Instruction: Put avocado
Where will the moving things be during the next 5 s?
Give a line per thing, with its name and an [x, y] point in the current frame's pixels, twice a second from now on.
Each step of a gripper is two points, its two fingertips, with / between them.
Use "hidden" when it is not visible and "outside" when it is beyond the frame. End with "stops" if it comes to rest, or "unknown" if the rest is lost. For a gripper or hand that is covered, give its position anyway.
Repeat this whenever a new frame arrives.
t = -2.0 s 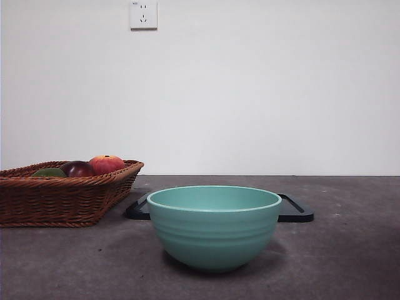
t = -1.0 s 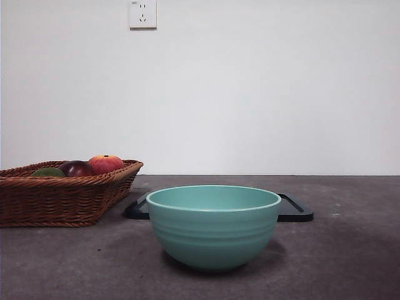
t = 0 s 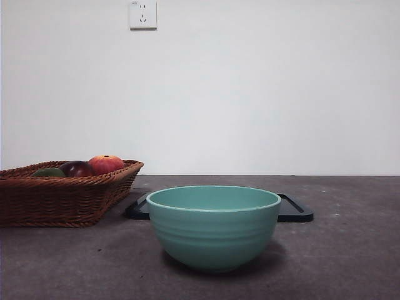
green avocado: [47, 186] [47, 186] [47, 186] [47, 186] [47, 186] [47, 186] [47, 186] [43, 173] [63, 118] [142, 92] [207, 156]
left gripper: outside outside outside outside outside [15, 164]/[82, 145] [11, 188]/[80, 178] [21, 187]/[67, 186] [43, 129]/[90, 129] [119, 106]/[173, 102] [184, 170]/[240, 168]

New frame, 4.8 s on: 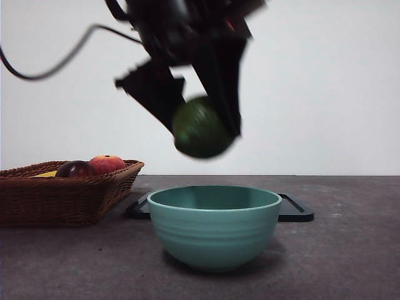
green avocado: [204, 127] [213, 205] [217, 221] [218, 221] [219, 221] [219, 221] [219, 221] [219, 221] [220, 221] [223, 209] [224, 155]
teal bowl: [214, 227] [214, 227] [213, 227] [214, 227] [214, 227] [214, 227] [214, 227] [214, 227] [215, 227] [219, 215] [217, 156]
left gripper: [181, 142]/[238, 137] [189, 216]/[244, 218] [182, 230]/[249, 232] outside outside outside outside outside outside outside outside
right gripper: outside outside outside outside outside outside [285, 28]/[337, 79] [269, 101]/[327, 133] [252, 207]/[307, 214] [266, 219]/[278, 220] [252, 156]/[258, 155]

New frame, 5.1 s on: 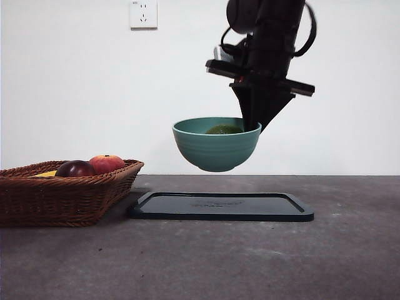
green avocado: [224, 144] [213, 184] stops
teal bowl: [217, 144] [211, 186] stops
right gripper: [249, 142]/[254, 141] [241, 185]/[246, 185] [239, 131]/[291, 135] [262, 22]/[320, 23] outside outside outside outside outside outside outside

